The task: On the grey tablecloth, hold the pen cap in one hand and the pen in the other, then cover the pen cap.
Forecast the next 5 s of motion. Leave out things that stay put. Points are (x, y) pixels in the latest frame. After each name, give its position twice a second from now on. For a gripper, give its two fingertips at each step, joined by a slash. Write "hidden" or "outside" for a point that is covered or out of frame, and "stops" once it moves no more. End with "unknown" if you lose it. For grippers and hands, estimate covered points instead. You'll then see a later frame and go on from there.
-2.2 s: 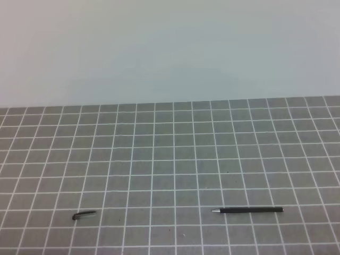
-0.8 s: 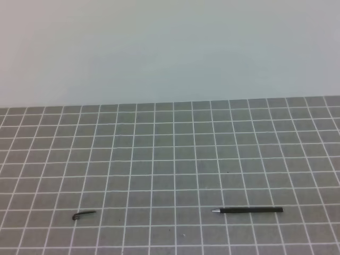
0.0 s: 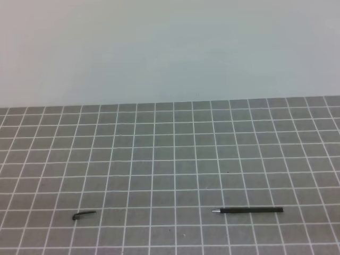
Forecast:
black pen: (248, 210) (248, 210) (248, 210) (248, 210) (248, 210) (248, 210) (250, 211) (250, 205) (240, 178) (231, 184) (229, 186)
left gripper: outside outside outside outside outside outside outside outside outside (13, 230)/(15, 226) (46, 223)/(52, 212)
right gripper: outside outside outside (311, 207)/(299, 198) (296, 219)/(282, 209) (287, 228)/(274, 215) (286, 228)/(276, 215) (286, 220)/(277, 208) (277, 195)/(267, 185) (270, 200)/(258, 192) (266, 203)/(256, 195)

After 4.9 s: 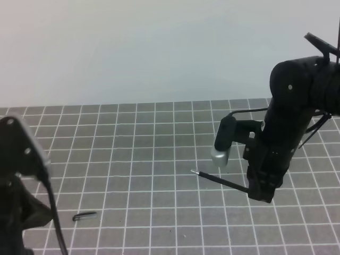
black pen: (228, 184) (232, 195) (234, 194) (242, 196) (241, 193) (241, 193) (242, 193) (241, 190) (217, 198) (193, 213) (184, 242)
clear pen cap with black clip: (84, 216) (84, 216) (84, 216) (84, 216) (84, 216) (85, 216) (81, 192) (83, 148) (79, 163) (78, 184) (92, 194)
left gripper: (48, 222)/(52, 212) (40, 227)/(51, 210) (59, 227)/(72, 213) (67, 228)/(76, 217) (69, 233)/(80, 217) (71, 234)/(79, 219) (66, 216)/(74, 197) (72, 158)/(76, 147) (74, 169)/(74, 158) (77, 188)/(75, 174) (88, 197)/(87, 181)
right gripper: (266, 201)/(255, 193) (266, 210)/(258, 204) (268, 210)/(260, 203) (276, 210)/(268, 203) (275, 208)/(267, 201) (275, 208)/(267, 201) (276, 208)/(268, 201) (274, 205)/(265, 199) (248, 219)/(239, 210) (226, 237)/(215, 228) (225, 254)/(213, 254)

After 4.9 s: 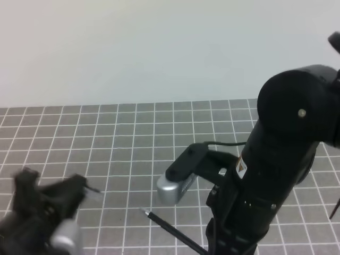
black pen: (188, 241) (169, 246) (168, 247) (170, 246) (169, 248) (167, 245) (165, 242) (164, 242) (160, 244) (164, 242) (164, 247)
clear pen cap with black clip: (88, 191) (109, 206) (110, 205) (111, 205) (112, 205) (110, 206) (108, 208) (106, 208) (107, 206) (108, 205) (115, 218)
left gripper: (84, 193)/(82, 177) (105, 209)/(106, 193) (105, 208)/(107, 191) (106, 208)/(108, 191) (107, 209)/(109, 192) (106, 209)/(107, 193) (103, 210)/(105, 195) (102, 211)/(103, 195) (102, 208)/(104, 192) (104, 206)/(105, 190) (110, 220)/(113, 204)
right gripper: (227, 254)/(215, 254) (215, 254)/(204, 254) (215, 254)/(203, 254) (216, 254)/(205, 254) (212, 254)/(201, 254) (210, 254)/(199, 254) (208, 254)/(197, 254) (206, 254)/(196, 254) (202, 254)/(192, 254) (206, 254)/(195, 254) (206, 254)/(195, 254)

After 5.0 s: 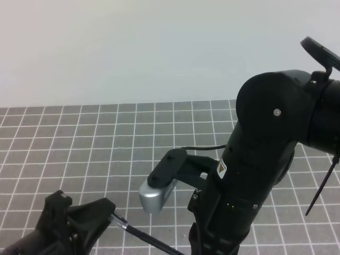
black pen: (164, 247) (163, 248) (156, 242) (156, 238) (158, 240) (157, 241) (156, 241) (158, 232) (161, 217) (209, 160) (219, 165)
clear pen cap with black clip: (115, 218) (115, 217) (108, 212) (107, 212) (112, 220) (114, 222) (113, 222) (119, 213) (127, 199) (189, 139) (212, 145)
left gripper: (110, 220)/(113, 204) (110, 219)/(112, 203) (104, 214)/(105, 198) (102, 215)/(104, 199) (106, 223)/(108, 208) (109, 225)/(110, 210) (108, 224)/(109, 209) (116, 228)/(116, 207) (131, 234)/(129, 202) (59, 198)/(69, 154) (55, 181)/(57, 155)
right gripper: (206, 254)/(195, 254) (204, 254)/(194, 254) (197, 254)/(186, 254) (198, 254)/(186, 252) (196, 254)/(185, 250) (193, 254)/(182, 250) (193, 254)/(181, 251) (194, 252)/(183, 244) (198, 246)/(187, 233) (235, 187)/(214, 175) (233, 196)/(210, 173)

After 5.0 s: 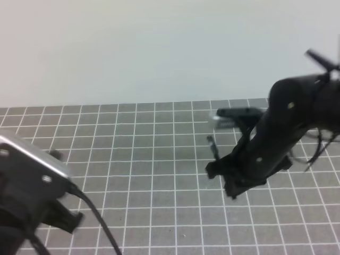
black pen: (219, 165) (220, 172) (220, 179) (221, 182) stops
clear pen cap with black clip: (212, 145) (213, 152) (214, 158) (216, 161) stops
left gripper: (55, 181)/(57, 155) (71, 180)/(71, 157) (87, 178)/(84, 160) (95, 178)/(91, 161) (99, 178)/(94, 161) (109, 178)/(104, 167) (118, 180)/(113, 174) stops
right gripper: (233, 196)/(210, 173) (240, 196)/(207, 177) (247, 197)/(203, 180) (270, 181)/(229, 170) (303, 155)/(275, 149) (330, 188)/(320, 182) outside outside outside outside outside

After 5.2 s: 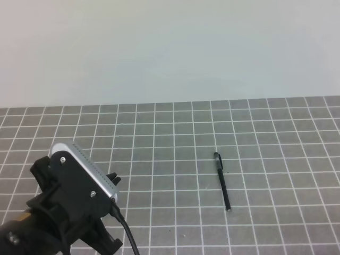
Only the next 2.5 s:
left gripper: (119, 180)/(115, 175) (119, 180)/(115, 175) (119, 180)/(115, 175) (73, 181)/(69, 157) (16, 182)/(12, 134) outside

